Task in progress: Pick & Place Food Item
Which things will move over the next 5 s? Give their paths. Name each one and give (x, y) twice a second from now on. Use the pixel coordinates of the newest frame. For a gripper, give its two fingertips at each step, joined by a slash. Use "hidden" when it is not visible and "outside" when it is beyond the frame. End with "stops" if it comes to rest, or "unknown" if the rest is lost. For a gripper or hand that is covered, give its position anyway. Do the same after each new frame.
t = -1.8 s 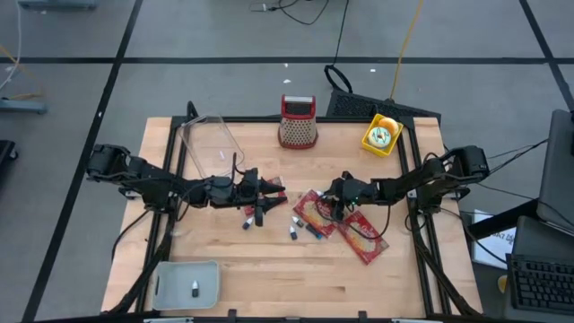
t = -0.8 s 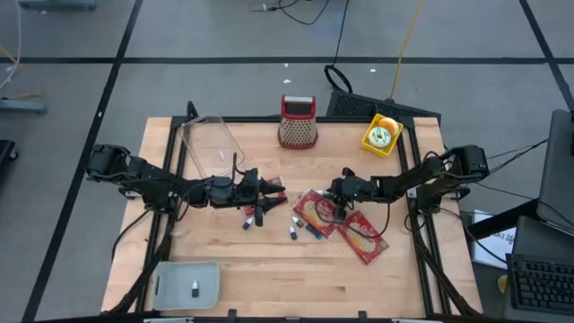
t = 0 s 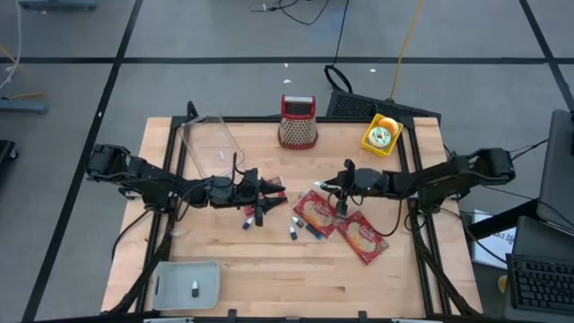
small white-tipped bottle with dark green body: (321, 185) (320, 192) (319, 200) (318, 203) (318, 203) (318, 202) (318, 201) (317, 200) (304, 198) (295, 185) (294, 182)
robot's left gripper: (285, 189)/(287, 198) (285, 189)/(287, 198) (285, 187)/(287, 195) (302, 189)/(306, 204) (313, 193)/(317, 209) (314, 192)/(318, 207) (316, 197)/(317, 204) (316, 198)/(316, 201) (299, 205)/(299, 207) (283, 222)/(283, 223) (284, 201)/(286, 204)
robot's right gripper: (322, 187)/(323, 184) (320, 201)/(319, 198) (320, 205)/(319, 201) (320, 205)/(319, 201) (320, 205)/(319, 201) (320, 205)/(319, 201) (320, 205)/(319, 201) (320, 205)/(319, 201) (321, 207)/(320, 201) (320, 207)/(319, 200) (301, 191)/(303, 180)

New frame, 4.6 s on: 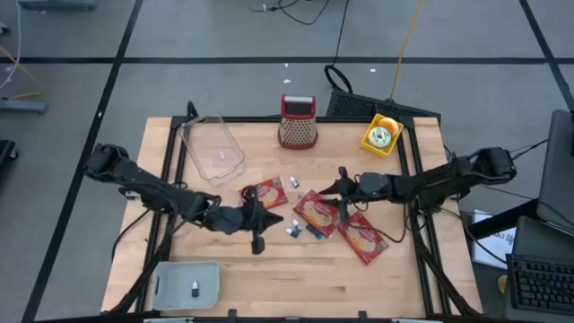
small white-tipped bottle with dark green body: (294, 182) (294, 182) (293, 181) (293, 181) (296, 188) (301, 198) (305, 204) (305, 204) (292, 213) (263, 235) hidden
robot's left gripper: (283, 218)/(284, 219) (284, 199)/(286, 204) (283, 197)/(287, 205) (283, 197)/(287, 205) (283, 195)/(287, 204) (300, 193)/(305, 209) (305, 199)/(307, 211) (305, 201)/(306, 207) (300, 201)/(301, 205) (259, 236)/(260, 239) (210, 276)/(213, 278)
robot's right gripper: (318, 201)/(318, 195) (297, 189)/(301, 177) (291, 187)/(296, 177) (293, 184)/(295, 180) (298, 186)/(298, 182) (307, 205)/(306, 202) (307, 206)/(306, 202) (307, 206)/(307, 203) (308, 208)/(307, 202) (311, 208)/(310, 199) (316, 202)/(315, 194)

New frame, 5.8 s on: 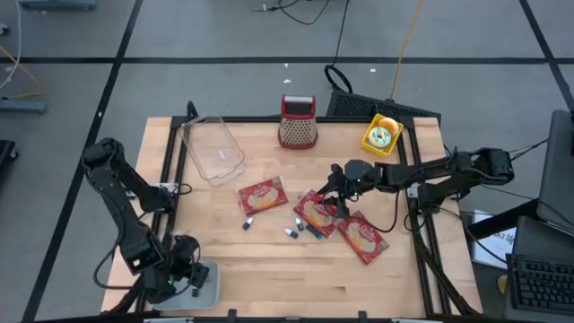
small dark bottle with blue cap: (314, 231) (314, 231) (314, 231) (314, 231) (314, 231) (312, 231) (309, 224) (305, 222) stops
robot's left gripper: (200, 274)/(207, 277) (238, 250)/(241, 259) (270, 222)/(272, 234) (282, 204)/(281, 216) (281, 202)/(281, 212) (281, 202)/(281, 213) (281, 202)/(281, 213) (284, 213)/(284, 225) (296, 212)/(295, 229) (301, 212)/(301, 227) (302, 212)/(302, 227)
robot's right gripper: (318, 202)/(317, 194) (315, 201)/(315, 193) (321, 232)/(317, 225) (320, 230)/(319, 221) (315, 240)/(316, 228) (314, 236)/(315, 230) (312, 229)/(312, 224) (307, 224)/(307, 220) stops

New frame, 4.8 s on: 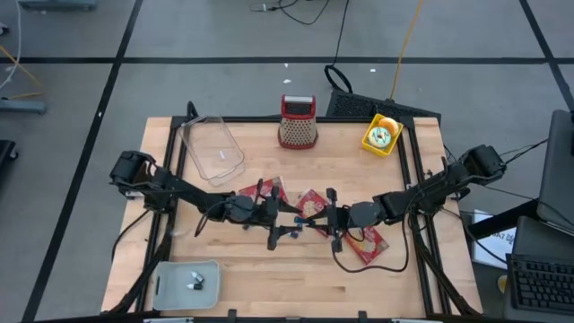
small dark bottle with blue cap: (304, 222) (304, 222) (304, 222) (300, 222) (291, 222) (263, 242) (229, 268) (206, 281) stops
robot's left gripper: (302, 212)/(302, 227) (302, 214)/(302, 225) (302, 217)/(302, 222) (302, 217)/(302, 222) (293, 213)/(293, 219) (265, 261)/(263, 266) (224, 289)/(223, 293) (200, 272)/(201, 276) (200, 270)/(203, 276) (214, 262)/(216, 268) (242, 229)/(243, 237)
robot's right gripper: (307, 224)/(307, 220) (307, 224)/(307, 220) (307, 224)/(307, 220) (307, 225)/(307, 220) (317, 224)/(317, 215) (328, 221)/(327, 213) (328, 221)/(327, 213) (328, 221)/(327, 213) (328, 222)/(327, 213) (319, 226)/(319, 218) (304, 233)/(304, 219)

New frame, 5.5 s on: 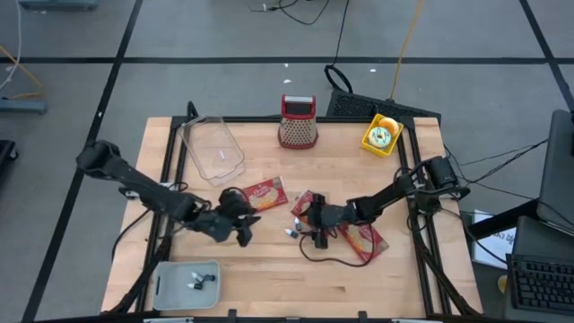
robot's left gripper: (257, 210)/(261, 217) (264, 212)/(268, 218) (267, 211)/(271, 217) (272, 211)/(276, 218) (273, 211)/(277, 218) (284, 209)/(287, 220) (293, 213)/(295, 229) (295, 209)/(297, 222) (297, 216)/(297, 224) (298, 220)/(298, 224) (291, 221)/(291, 224)
robot's right gripper: (300, 232)/(300, 216) (300, 234)/(299, 220) (300, 228)/(301, 219) (300, 223)/(301, 221) (298, 219)/(298, 216) (304, 220)/(303, 218) (303, 222)/(303, 220) (303, 225)/(303, 222) (303, 225)/(303, 223) (303, 226)/(303, 223) (305, 229)/(304, 222)

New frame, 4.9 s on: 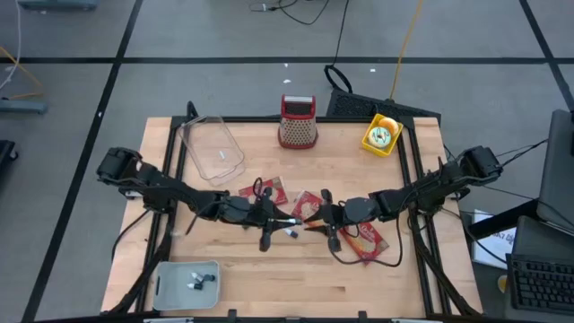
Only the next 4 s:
small white-tipped bottle with teal body: (294, 222) (258, 251) (222, 280) (205, 286) (210, 288) (214, 291) stops
robot's left gripper: (294, 219)/(295, 223) (265, 245)/(264, 248) (224, 279)/(224, 283) (203, 284)/(204, 287) (204, 280)/(206, 287) (219, 264)/(221, 271) (249, 236)/(253, 249) (269, 222)/(271, 237) (255, 220)/(255, 230)
robot's right gripper: (304, 228)/(304, 222) (305, 230)/(304, 221) (305, 229)/(304, 220) (305, 229)/(304, 220) (305, 229)/(304, 220) (302, 233)/(301, 224) (294, 243)/(294, 231) (294, 238)/(295, 227) (293, 237)/(294, 229)

